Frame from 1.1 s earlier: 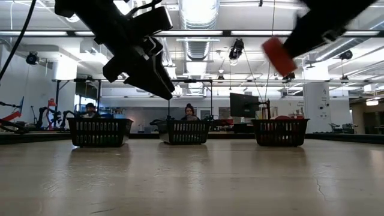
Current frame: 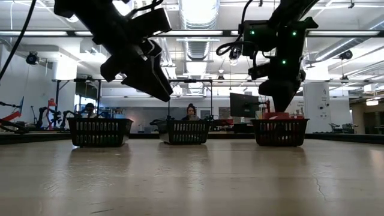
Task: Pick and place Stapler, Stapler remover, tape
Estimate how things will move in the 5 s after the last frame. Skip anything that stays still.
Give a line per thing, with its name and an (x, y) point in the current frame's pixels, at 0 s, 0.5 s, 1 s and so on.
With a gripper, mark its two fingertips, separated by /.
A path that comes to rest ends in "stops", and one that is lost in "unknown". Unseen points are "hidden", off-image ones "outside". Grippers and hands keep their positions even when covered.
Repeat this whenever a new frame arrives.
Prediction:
robot's left gripper: (172, 93)/(170, 98) (165, 65)/(164, 67) (130, 58)/(128, 55) (109, 57)/(106, 53) (99, 61)/(95, 56) (95, 55)/(90, 50) stops
robot's right gripper: (278, 116)/(281, 113) (269, 89)/(272, 88) (281, 36)/(277, 41) (299, 21)/(293, 28) (314, 23)/(307, 30) (315, 41)/(308, 47) (316, 42)/(310, 47) stops

